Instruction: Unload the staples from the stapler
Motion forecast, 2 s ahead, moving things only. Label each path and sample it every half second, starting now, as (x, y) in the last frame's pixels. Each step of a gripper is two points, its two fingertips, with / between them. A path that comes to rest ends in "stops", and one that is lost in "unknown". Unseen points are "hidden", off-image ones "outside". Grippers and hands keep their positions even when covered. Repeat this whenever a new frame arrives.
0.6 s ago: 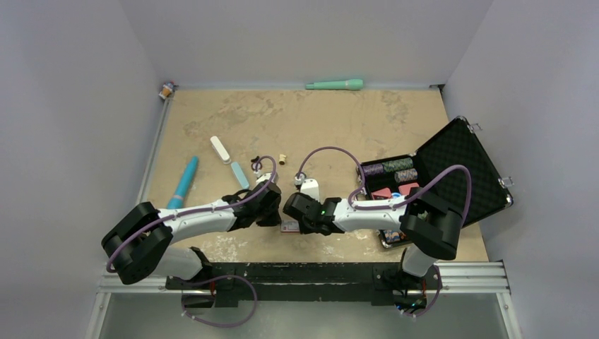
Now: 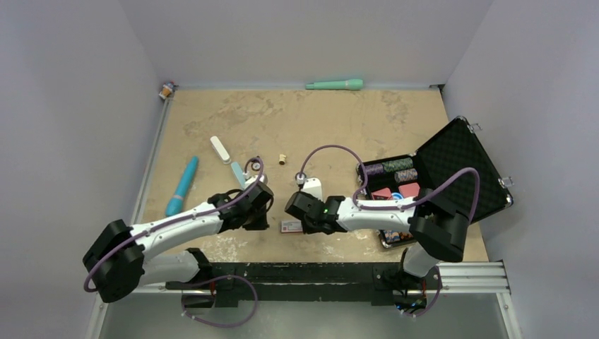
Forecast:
robot's left gripper: (263, 224)/(266, 224) (243, 210)/(254, 211) (203, 199)/(232, 203) (198, 198)/(229, 203) (193, 198)/(225, 202)
robot's right gripper: (308, 224)/(309, 224) (305, 209)/(315, 208) (304, 199)/(332, 195) (304, 180)/(333, 180) (264, 165)/(292, 156)

